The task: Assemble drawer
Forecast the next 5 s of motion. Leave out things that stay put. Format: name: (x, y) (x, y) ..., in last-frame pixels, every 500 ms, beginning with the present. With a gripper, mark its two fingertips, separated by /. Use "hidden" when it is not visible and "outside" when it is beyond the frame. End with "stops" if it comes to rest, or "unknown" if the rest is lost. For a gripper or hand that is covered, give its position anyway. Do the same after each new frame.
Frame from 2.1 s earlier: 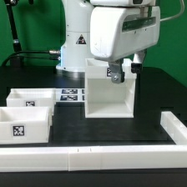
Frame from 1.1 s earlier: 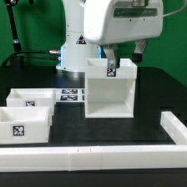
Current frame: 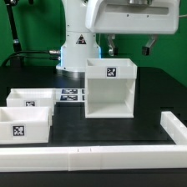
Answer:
white drawer cabinet housing: (110, 88) (110, 88) (110, 88) (111, 89) (111, 90) (112, 96) (115, 108) (120, 113) (121, 112) (124, 111) (132, 110)
gripper: (117, 55)/(144, 55) (120, 62)/(146, 61) (119, 69)/(145, 68) (131, 70)/(135, 70) (132, 70)/(134, 70) (134, 74)/(136, 74) (140, 86)/(142, 85) (148, 90)/(150, 90) (150, 90)/(152, 89) (152, 91)/(154, 91) (155, 91)/(157, 91)

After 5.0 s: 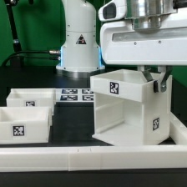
white drawer cabinet housing: (132, 110) (142, 111) (151, 111) (155, 116) stops
gripper: (155, 91)/(157, 91) (154, 93)/(156, 94) (157, 94)/(158, 94) (161, 100)/(162, 100) (163, 102)/(164, 103) (159, 99)/(171, 106) (158, 94)/(178, 102) (151, 78)/(175, 83) (127, 69)/(163, 68) (105, 76)/(141, 72) (75, 74)/(111, 69)

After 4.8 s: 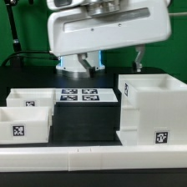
white drawer with knob: (22, 125) (22, 125) (22, 125) (22, 125) (22, 125) (22, 125) (22, 125) (22, 125) (23, 124) (23, 124) (29, 118)
gripper: (89, 75)/(125, 71) (58, 84)/(92, 82) (59, 85)/(92, 83) (44, 100)/(77, 100) (33, 106)/(66, 106) (33, 113)/(66, 113) (32, 123)/(64, 123) (37, 124)/(62, 124) (47, 124)/(51, 124) (48, 124)/(50, 124) (55, 117)/(57, 117)

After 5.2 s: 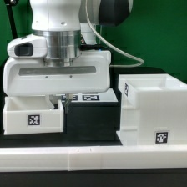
white drawer with knob: (33, 115) (42, 119) (48, 121) (61, 123) (69, 125) (83, 129) (89, 129) (99, 130) (99, 132) (100, 134) (103, 134)
gripper: (57, 113)/(59, 113) (59, 115)/(61, 114) (57, 115)/(58, 114) (59, 116)/(60, 115) (59, 117)/(59, 117) (74, 121)/(74, 120) (76, 122)/(76, 122) (83, 123)/(83, 122) (86, 125)/(86, 124) (81, 126)/(81, 125) (86, 126)/(86, 125)

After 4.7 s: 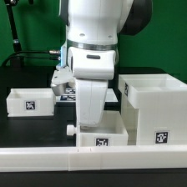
white drawer with knob: (101, 135) (105, 134) (110, 134) (113, 134) (116, 135) (117, 135) (117, 135) (117, 135) (117, 135) (119, 135) (134, 135)
gripper: (85, 126)/(85, 125) (86, 127)/(86, 126) (93, 127)/(93, 126) (95, 128)/(94, 127) (101, 128)/(101, 127) (102, 127)/(101, 121) (95, 111)/(93, 98) (81, 106)/(80, 93) (64, 122)/(60, 106) (71, 132)/(68, 114) (96, 132)/(92, 113)

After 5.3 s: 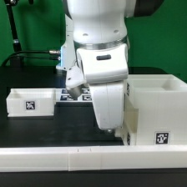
gripper: (108, 131)/(104, 112) (108, 129)/(106, 111) (87, 108)/(89, 93) (86, 107)/(89, 92) (60, 94)/(75, 84) (48, 89)/(73, 82) (44, 90)/(73, 88) (41, 92)/(69, 90) (44, 93)/(71, 92) (45, 104)/(72, 103) (39, 105)/(65, 104)

